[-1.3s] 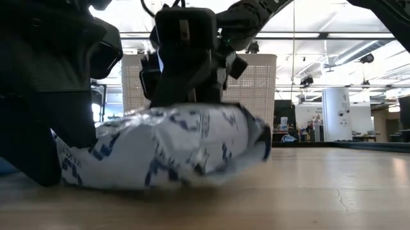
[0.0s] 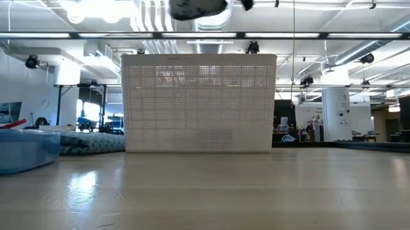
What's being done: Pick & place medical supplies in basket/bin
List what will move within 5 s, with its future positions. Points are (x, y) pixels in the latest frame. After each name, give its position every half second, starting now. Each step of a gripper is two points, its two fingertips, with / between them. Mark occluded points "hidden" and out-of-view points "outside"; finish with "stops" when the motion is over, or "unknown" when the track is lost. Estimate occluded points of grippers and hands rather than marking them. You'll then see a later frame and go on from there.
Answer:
blue plastic first aid kit: (14, 151) (14, 151) (14, 151) (13, 151) (9, 151) (4, 152) (4, 152) (4, 152) (9, 152) (37, 152) (70, 152)
robot's left gripper: outside outside (37, 67)/(54, 54) (7, 127)/(36, 112) (54, 121)/(77, 96) outside/(4, 53) outside outside outside outside outside/(6, 157)
robot's right gripper: outside (226, 73)/(236, 75) (181, 17)/(193, 24) outside/(183, 18) (156, 13)/(173, 33) (154, 9)/(171, 31) (169, 26)/(180, 45) (169, 26)/(180, 45) (167, 25)/(181, 46) (167, 24)/(182, 46) (171, 53)/(200, 90)

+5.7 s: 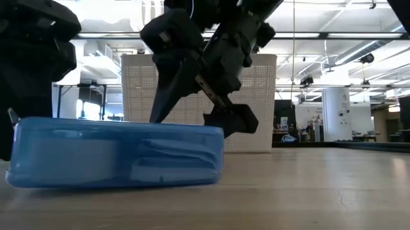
blue plastic first aid kit: (116, 153) (112, 160) (98, 161) (82, 156) (83, 160) (83, 164) (83, 165) (78, 138) (74, 139) (74, 157) (70, 158)
robot's left gripper: (23, 151)/(54, 131) (18, 141)/(49, 116) (36, 152)/(69, 123) (10, 186)/(44, 161) outside/(33, 177) outside/(29, 190) (17, 217)/(51, 193) (40, 208)/(71, 184) (82, 176)/(105, 155) (66, 165)/(89, 147) outside
robot's right gripper: (155, 127)/(193, 158) (155, 134)/(192, 167) (143, 123)/(179, 160) (131, 98)/(167, 145) (128, 80)/(162, 129) (147, 135)/(182, 171) (142, 130)/(176, 173) (140, 116)/(171, 161) (138, 56)/(159, 108) (131, 56)/(150, 98) (211, 71)/(218, 113)

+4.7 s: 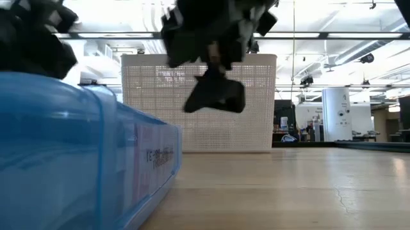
blue plastic first aid kit: (74, 157) (68, 159) (95, 157) (131, 165) (155, 168) (189, 167) (198, 164) (184, 166) (163, 167) (164, 155) (180, 134)
robot's left gripper: (46, 140)/(67, 119) outside outside (10, 181)/(36, 147) (53, 175)/(81, 148) (75, 170)/(102, 145) (107, 160)/(131, 139) (93, 161)/(116, 140) (42, 190)/(66, 172) (58, 186)/(84, 163) (65, 185)/(91, 160)
robot's right gripper: (172, 65)/(186, 107) (208, 69)/(218, 112) (203, 68)/(216, 123) (208, 95)/(222, 135) (168, 108)/(187, 130) (159, 94)/(176, 117) (243, 96)/(257, 113) (245, 121)/(266, 150) (254, 140)/(282, 182) (211, 141)/(246, 192) (156, 96)/(185, 149)

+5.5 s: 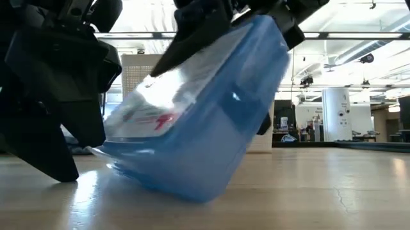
blue plastic first aid kit: (195, 112) (190, 77) (200, 0) (200, 60) hidden hidden hidden hidden hidden hidden hidden
robot's left gripper: (76, 181)/(101, 158) (76, 121)/(94, 91) (57, 33)/outside (68, 29)/outside (67, 28)/outside (96, 1)/outside outside outside outside (89, 9)/outside (86, 16)/outside
robot's right gripper: (156, 79)/(183, 129) (170, 62)/(181, 87) outside/(195, 7) (188, 37)/(200, 52) (190, 4)/(200, 22) outside/(212, 6) outside outside outside outside outside

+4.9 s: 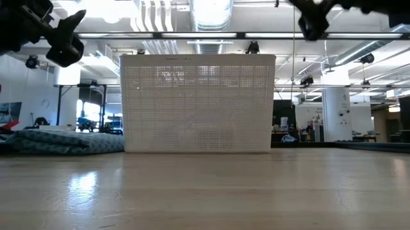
robot's left gripper: (87, 17)/outside (100, 25)/(84, 2) (111, 24)/(93, 2) (113, 29)/(97, 8) (112, 34)/(97, 14) (109, 35)/(94, 15) (110, 43)/(96, 23) (111, 43)/(97, 24) (108, 37)/(93, 17) (90, 2)/outside outside
robot's right gripper: outside outside/(310, 2) outside/(315, 6) outside/(316, 7) outside/(317, 12) outside/(326, 12) outside/(328, 15) outside/(323, 24) outside/(323, 24) outside/(332, 4) outside/(330, 18)

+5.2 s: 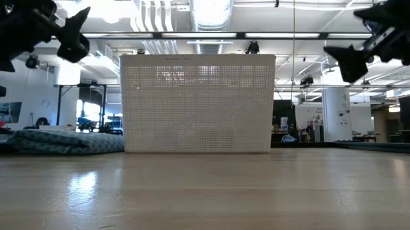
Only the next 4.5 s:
robot's left gripper: (91, 9)/outside (88, 50)/(70, 29) (87, 49)/(68, 28) (88, 54)/(70, 33) (89, 69)/(73, 49) (89, 86)/(74, 67) (86, 100)/(73, 81) (85, 106)/(72, 88) stops
robot's right gripper: (354, 12)/(325, 46) (352, 31)/(325, 61) stops

